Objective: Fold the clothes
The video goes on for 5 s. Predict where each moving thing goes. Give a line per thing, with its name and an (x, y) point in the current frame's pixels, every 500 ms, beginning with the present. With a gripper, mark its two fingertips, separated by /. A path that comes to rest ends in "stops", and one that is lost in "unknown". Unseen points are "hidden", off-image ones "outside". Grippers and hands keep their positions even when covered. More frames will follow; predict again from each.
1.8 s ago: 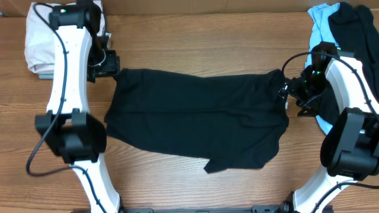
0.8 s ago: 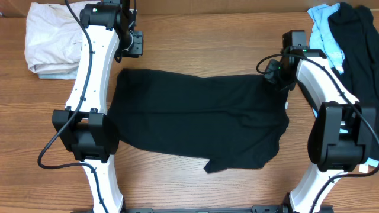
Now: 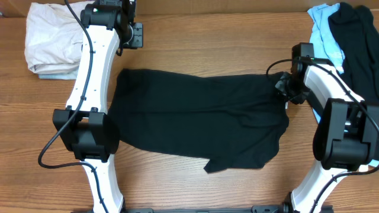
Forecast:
black t-shirt: (203, 115) (203, 115) (203, 115) (203, 115) (203, 109) (205, 102) stops
robot's left gripper: (129, 40)/(133, 40) (132, 46)/(140, 46) (140, 81)/(140, 81) (139, 80)/(139, 80) (134, 76)/(134, 76) (133, 57)/(133, 57) (117, 48)/(134, 45) (93, 46)/(123, 41) (109, 96)/(132, 92) (115, 130)/(131, 124) (113, 139)/(125, 131)
robot's right gripper: (281, 93)/(291, 99) (280, 82)/(301, 93) (285, 84)/(285, 84) (265, 96)/(265, 96) (264, 84)/(264, 84) (263, 67)/(264, 67) (256, 55)/(280, 64) (279, 56)/(310, 66) (278, 87)/(311, 100) (274, 93)/(305, 105) (274, 93)/(305, 105)

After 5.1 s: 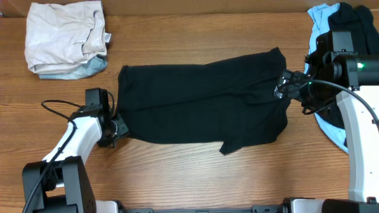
robot's left gripper: (113, 137)/(126, 130) (119, 132)/(121, 131) (116, 141)/(116, 141) (107, 118)/(107, 118) (106, 116)/(107, 116) (106, 115)/(106, 115) (105, 114)/(105, 114) (104, 110)/(104, 110) stops
robot's right gripper: (274, 93)/(305, 105) (274, 93)/(305, 105) (269, 106)/(299, 120) (254, 136)/(275, 149) (256, 140)/(266, 148) (265, 153)/(265, 153) (259, 128)/(259, 128) (244, 105)/(257, 111) (245, 117)/(260, 123) (236, 132)/(250, 136) (241, 133)/(247, 135)

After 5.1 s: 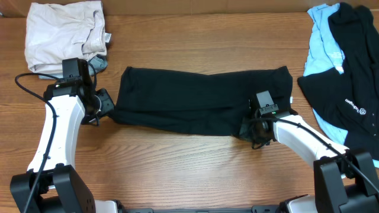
black t-shirt: (203, 101) (204, 103) (205, 108) (203, 107) (201, 105) (202, 105) (202, 105) (200, 104) (183, 102) (202, 104) (206, 105)
robot's left gripper: (104, 112)/(105, 112) (101, 114)/(101, 114) (96, 120)/(96, 120) (95, 109)/(95, 109) (103, 88)/(103, 88) (110, 92)/(115, 89) (106, 88)/(131, 86) (119, 87)/(129, 88) (107, 83)/(107, 83) (160, 78)/(161, 78) (182, 81)/(188, 84)
robot's right gripper: (244, 136)/(246, 137) (266, 145)/(266, 145) (279, 157)/(279, 157) (281, 133)/(281, 133) (281, 101)/(281, 101) (271, 85)/(278, 88) (266, 80)/(289, 88) (268, 81)/(292, 89) (271, 82)/(287, 89) (272, 85)/(287, 91) (272, 86)/(287, 93)

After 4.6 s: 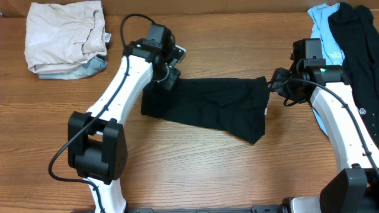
black t-shirt: (206, 105) (206, 105) (207, 105) (207, 105) (207, 105) (208, 105) (207, 105) (207, 105) (207, 105) (216, 104) (236, 102)
robot's left gripper: (170, 80)/(170, 80) (179, 78)/(197, 88) (179, 87)/(190, 91) (161, 74)/(161, 74) (173, 86)/(173, 86) (191, 109)/(191, 109) (202, 108)/(202, 108) (197, 72)/(215, 80) (161, 66)/(182, 71) (158, 67)/(179, 72) (138, 63)/(162, 68)
robot's right gripper: (272, 85)/(287, 91) (271, 86)/(288, 93) (263, 91)/(281, 99) (263, 90)/(281, 97) (262, 90)/(280, 97) (262, 90)/(280, 97) (258, 91)/(278, 99) (247, 104)/(271, 114) (244, 104)/(257, 110) (262, 108)/(262, 108) (275, 86)/(275, 86)

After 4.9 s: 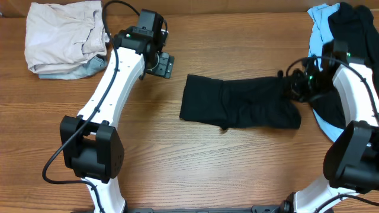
black t-shirt: (239, 102) (223, 101) (206, 99) (203, 99) (198, 106) (193, 114) (194, 110) (194, 110) (191, 100) (187, 89) (183, 82)
robot's left gripper: (142, 63)/(166, 69) (120, 60)/(146, 62) (118, 56)/(145, 59) (118, 54)/(145, 56) (118, 54)/(145, 56) (119, 54)/(146, 56) (119, 53)/(146, 55) (119, 52)/(146, 55) (118, 52)/(145, 54) (118, 50)/(145, 52) (121, 50)/(148, 52)
robot's right gripper: (281, 93)/(281, 93) (211, 85)/(212, 85) (179, 107)/(198, 105) (205, 96)/(220, 96) (203, 114)/(204, 114) (174, 121)/(195, 116) (180, 85)/(196, 81) (180, 80)/(184, 79) (174, 88)/(186, 84) (179, 82)/(179, 82) (172, 46)/(195, 43)

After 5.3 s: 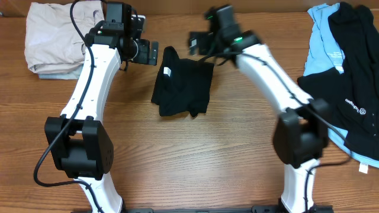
black t-shirt: (183, 85) (183, 86) (181, 87) (176, 86) (139, 46) (96, 28) (72, 27) (70, 30) (67, 34) stops
robot's left gripper: (128, 52)/(156, 54) (158, 72)/(180, 78) (154, 80)/(176, 85) (165, 83)/(166, 83) (132, 39)/(133, 39) (81, 21)/(82, 21) (60, 18)/(61, 18) (59, 30)/(59, 30) (25, 42)/(50, 30) (27, 19)/(54, 8) (45, 16)/(73, 7)
robot's right gripper: (191, 43)/(217, 44) (251, 45)/(276, 55) (250, 46)/(276, 56) (250, 47)/(275, 57) (250, 49)/(275, 59) (250, 50)/(275, 60) (245, 52)/(271, 62) (242, 52)/(267, 62) (242, 52)/(267, 62) (247, 53)/(273, 61) (287, 48)/(325, 57)

